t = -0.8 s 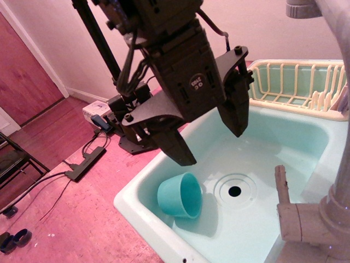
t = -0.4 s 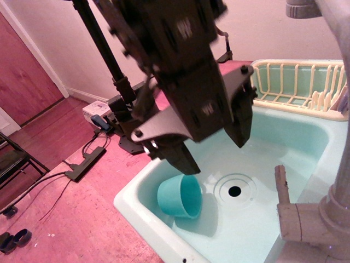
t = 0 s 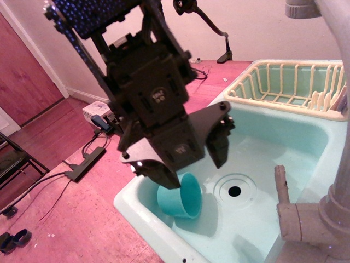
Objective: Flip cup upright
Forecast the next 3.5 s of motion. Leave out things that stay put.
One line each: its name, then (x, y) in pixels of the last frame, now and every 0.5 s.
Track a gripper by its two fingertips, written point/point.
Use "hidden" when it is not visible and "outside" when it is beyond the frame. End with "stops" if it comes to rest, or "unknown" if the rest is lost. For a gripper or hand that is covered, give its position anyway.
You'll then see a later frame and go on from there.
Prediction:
teal plastic cup: (180, 196) (180, 196) (180, 196) (180, 196) (181, 193) (187, 187) (202, 184) (203, 192)
black robot gripper: (175, 187)/(220, 167) (151, 185)/(193, 170) (146, 187)/(186, 173) (166, 196)/(208, 178) (166, 198)/(200, 184) (165, 197)/(188, 189) (178, 196)/(191, 190) (173, 204)/(200, 191)

